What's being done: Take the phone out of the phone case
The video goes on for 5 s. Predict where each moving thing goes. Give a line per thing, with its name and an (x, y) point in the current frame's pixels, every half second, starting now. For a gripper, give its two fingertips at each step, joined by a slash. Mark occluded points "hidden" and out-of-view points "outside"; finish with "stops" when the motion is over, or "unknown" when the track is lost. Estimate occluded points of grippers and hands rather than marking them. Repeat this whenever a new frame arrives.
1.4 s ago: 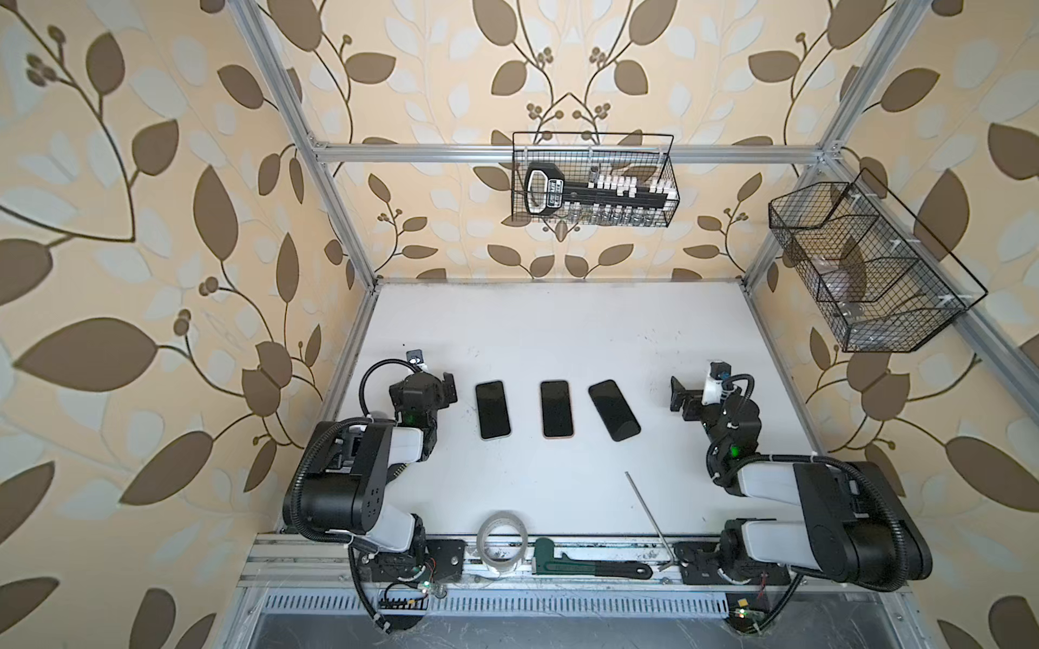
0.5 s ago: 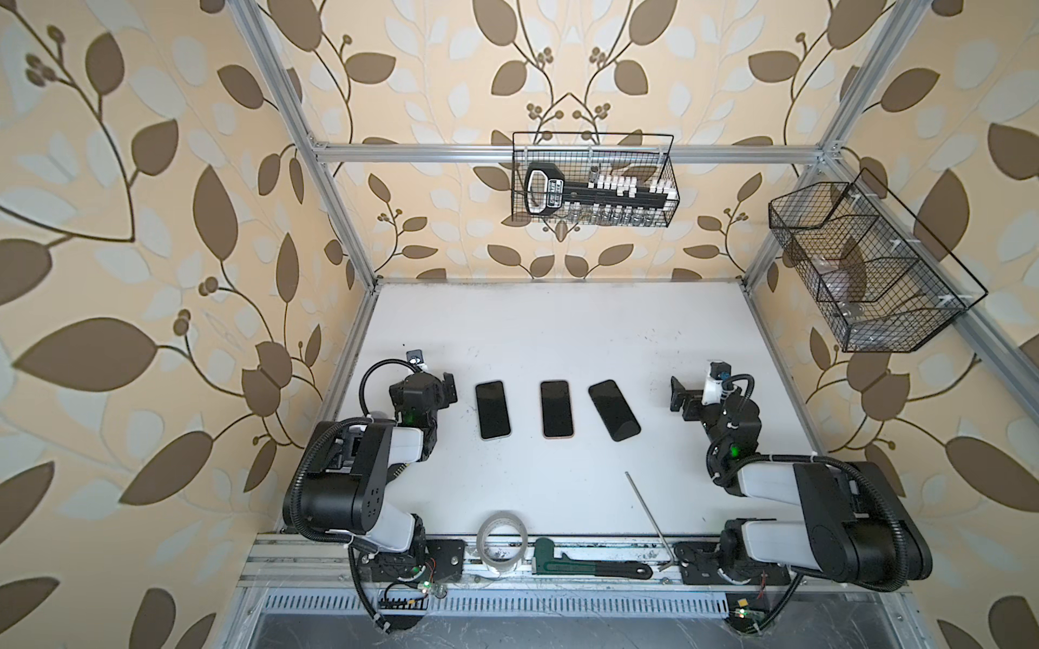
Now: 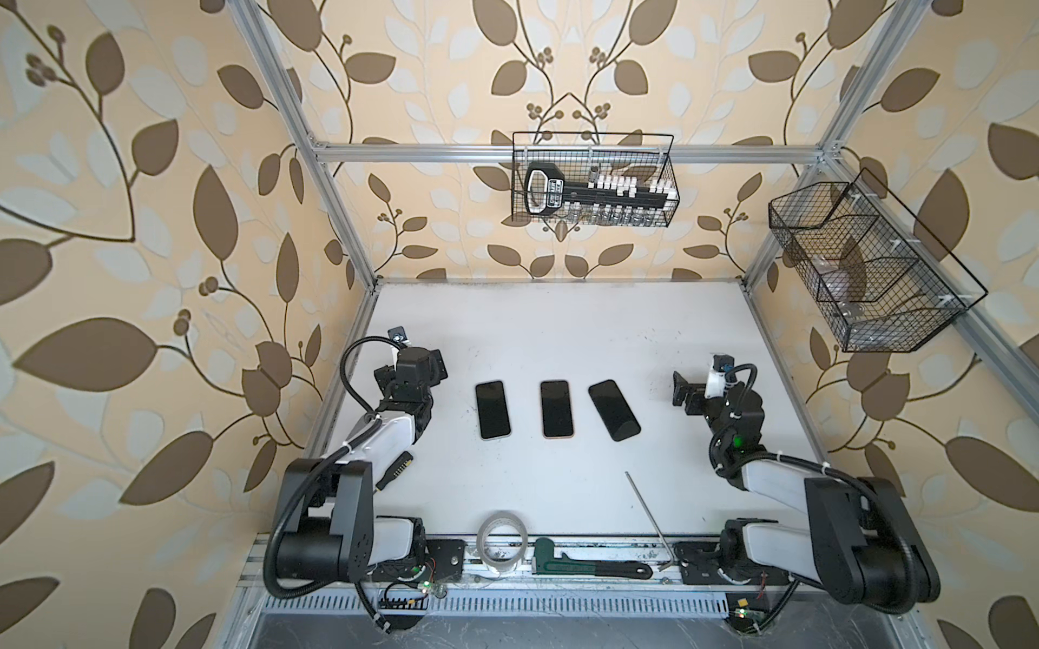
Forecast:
left gripper: (435, 350)/(440, 354) (440, 336)/(448, 349) (445, 321)/(456, 344) (447, 315)/(461, 342) (449, 316)/(464, 343) (451, 319)/(465, 347) (451, 321)/(466, 349) (451, 321)/(466, 349) (453, 321)/(467, 349) stops
right gripper: (674, 402)/(675, 373) (645, 406)/(643, 378) (616, 410)/(610, 383) (603, 420)/(595, 392) (602, 428)/(594, 400) (601, 431)/(594, 403) (599, 432)/(593, 404) (597, 432)/(591, 404) (599, 429)/(594, 401) stops

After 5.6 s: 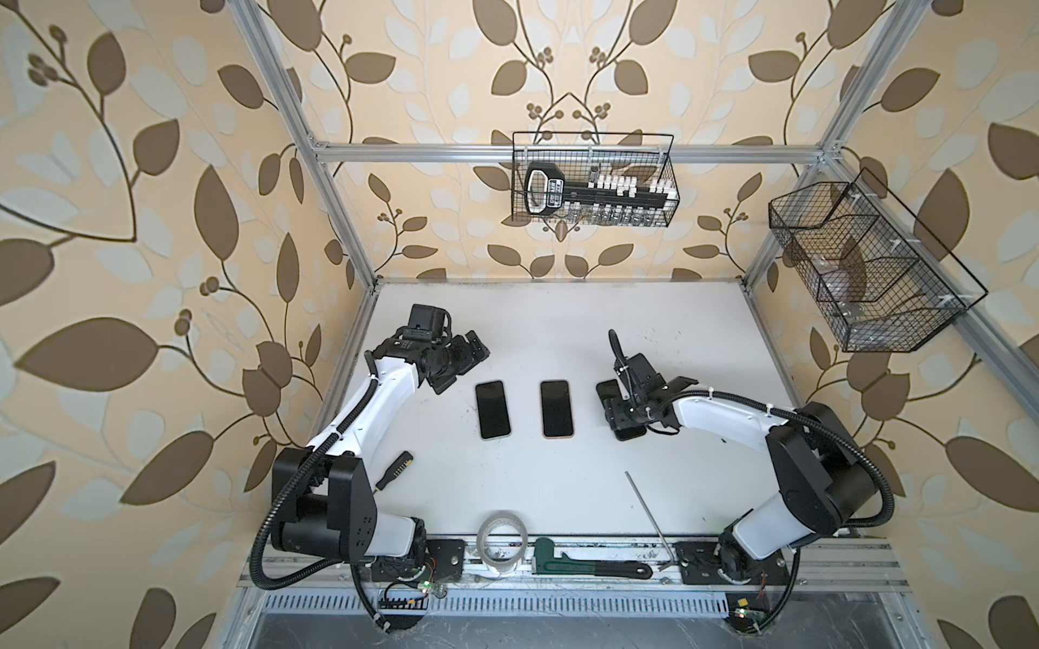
black phone in dark case: (622, 409) (623, 410) (619, 409) (609, 404) (609, 401) (610, 397) (610, 396) (593, 386) (578, 363) (571, 360) (571, 357)
left gripper: (472, 331)/(489, 355) (536, 347)/(549, 372) (575, 352)/(589, 375) (586, 354)/(599, 375) (589, 360)/(598, 375) (592, 365)/(598, 376) (594, 370)/(597, 376) (580, 363)/(583, 370) (563, 347)/(565, 354) (555, 345)/(556, 352) (554, 343)/(556, 350)
right gripper: (612, 428)/(606, 401) (615, 430)/(609, 402) (612, 427)/(606, 399) (609, 422)/(606, 393) (610, 418)/(608, 389) (612, 414)/(610, 385) (615, 410)/(614, 381) (615, 381)/(615, 375) (615, 381)/(615, 375) (606, 383)/(607, 377) (596, 384)/(598, 377)

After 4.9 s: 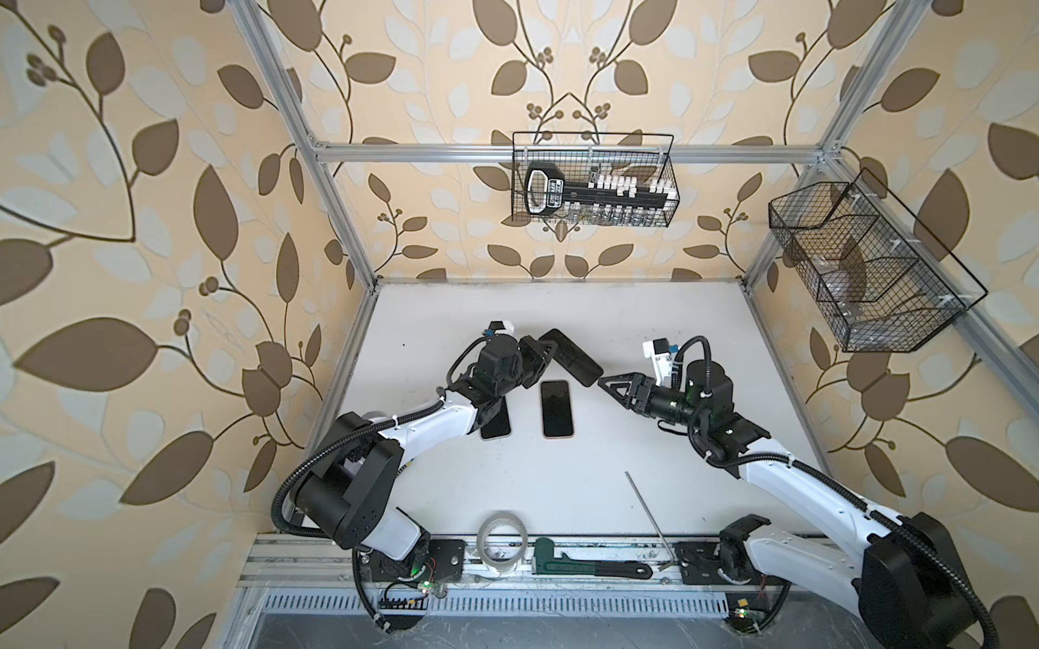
black phone in dark case: (570, 359) (576, 349) (580, 343) (580, 341) stops
right gripper: (597, 385)/(599, 378) (592, 380)/(593, 374) (587, 376)/(588, 369) stops

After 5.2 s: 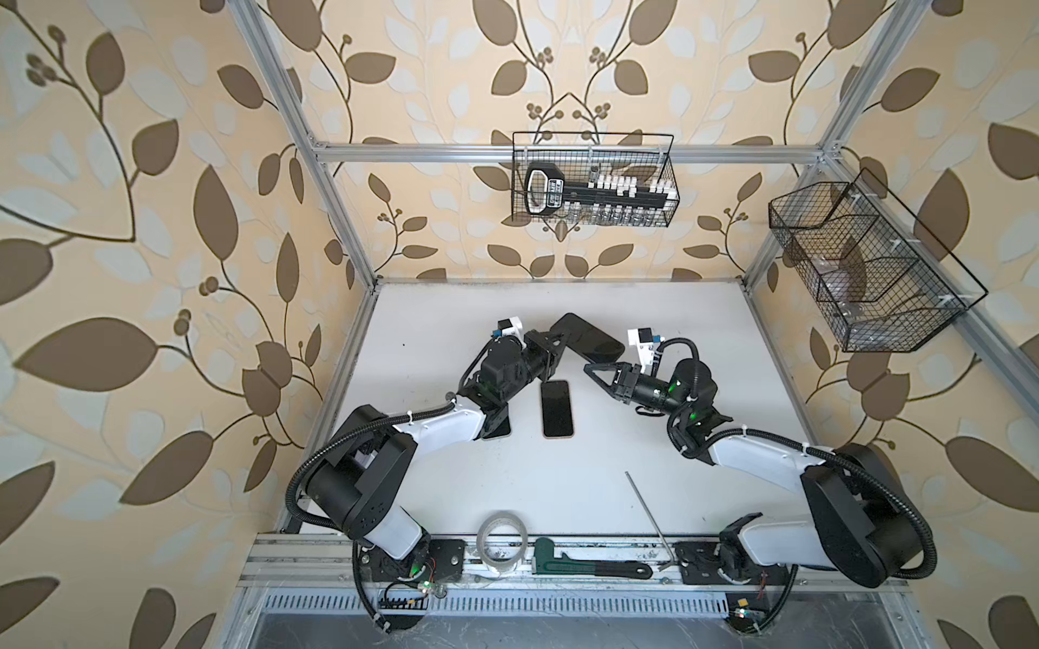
black phone in dark case: (588, 339) (588, 342) (589, 346) (589, 349) (578, 338) (568, 325) (565, 325) (569, 343) stops
left gripper: (565, 336)/(567, 342) (567, 337)/(568, 344) (568, 339)/(570, 346) (570, 341)/(571, 347) (559, 329)/(560, 335) (549, 313)/(550, 319) (552, 306)/(551, 312) (566, 320)/(564, 325) stops
right gripper: (583, 370)/(586, 363) (584, 373)/(588, 366) (586, 375)/(589, 369) (588, 378)/(591, 372) (591, 387)/(596, 380) (599, 385)/(608, 374) (609, 376)/(621, 359) (601, 388)/(613, 367) (589, 399)/(595, 382) (583, 397)/(588, 384) (581, 394)/(585, 384)

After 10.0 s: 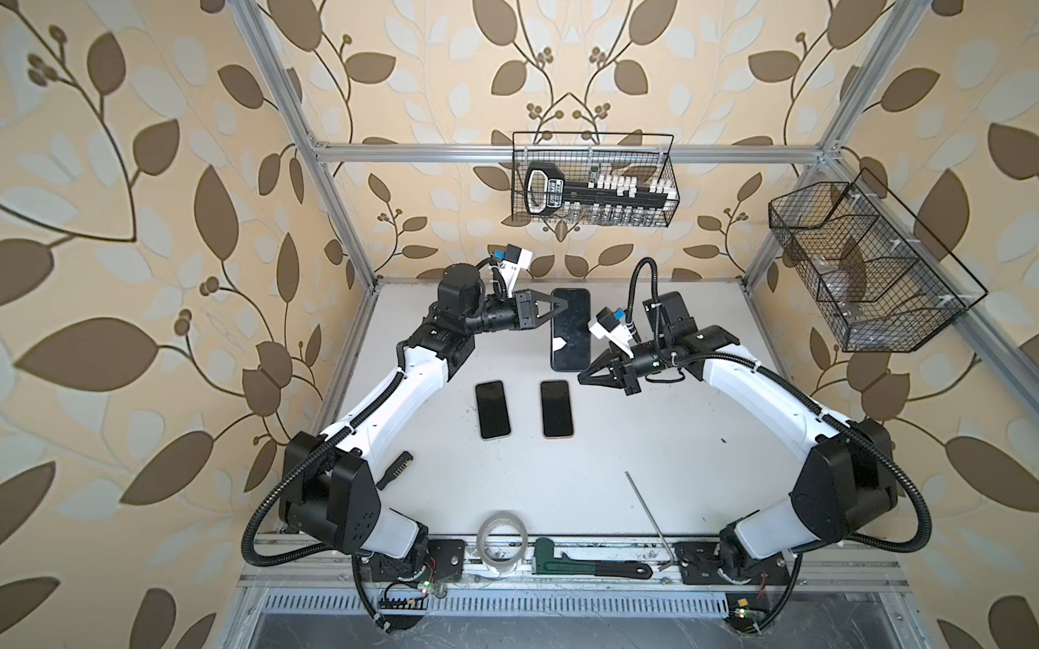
black phone in dark case: (570, 329) (571, 337) (570, 335) (568, 333) (568, 334) (566, 339) (543, 339) (541, 347) (551, 343) stops
left gripper: (567, 303)/(565, 308) (568, 312)/(567, 316) (567, 309)/(566, 314) (567, 307)/(565, 312) (564, 308)/(562, 313) (559, 312)/(558, 318) (529, 316)/(530, 322) (523, 328)/(524, 334) (534, 326)/(535, 332) stops

